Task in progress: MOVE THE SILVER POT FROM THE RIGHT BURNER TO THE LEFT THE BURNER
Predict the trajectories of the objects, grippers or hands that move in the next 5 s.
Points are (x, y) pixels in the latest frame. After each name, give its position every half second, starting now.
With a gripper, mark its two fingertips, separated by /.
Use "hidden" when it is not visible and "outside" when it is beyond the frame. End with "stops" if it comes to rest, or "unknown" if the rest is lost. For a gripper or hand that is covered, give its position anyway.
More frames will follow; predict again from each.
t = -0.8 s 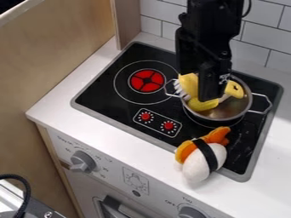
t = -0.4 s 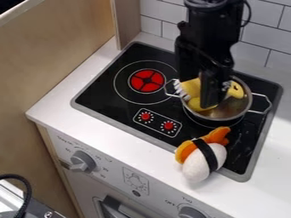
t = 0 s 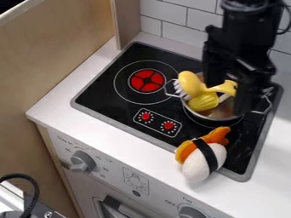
silver pot: (216, 98) (219, 98) (221, 98) (221, 98) (217, 94) (213, 90) (203, 82) (189, 72) (159, 61) (144, 64) (140, 68)
yellow dish brush: (204, 86) (206, 86) (209, 86) (210, 85) (205, 82) (200, 79) (192, 69) (179, 57) (151, 46) (138, 52) (135, 56)
yellow toy corn: (204, 102) (205, 102) (207, 102) (208, 101) (204, 98) (200, 94) (190, 86) (175, 75) (146, 64) (133, 69) (130, 71)
black robot gripper: (242, 113)/(214, 86) (241, 122)/(219, 97) (241, 131)/(224, 107) (239, 136)/(228, 114) (233, 126)/(224, 111) (226, 116)/(220, 107) (216, 106)/(212, 99) (200, 97)/(198, 89) (167, 92)/(165, 81) (141, 100)/(146, 79) (133, 106)/(145, 79)

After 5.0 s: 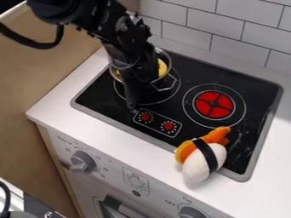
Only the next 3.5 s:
black robot gripper: (133, 106)/(145, 79) (132, 106)/(146, 78) (136, 102)/(146, 73) (138, 92)/(145, 63) (149, 85)/(149, 57) (175, 91)/(164, 63) (197, 96)/(181, 66) (184, 97)/(171, 66)

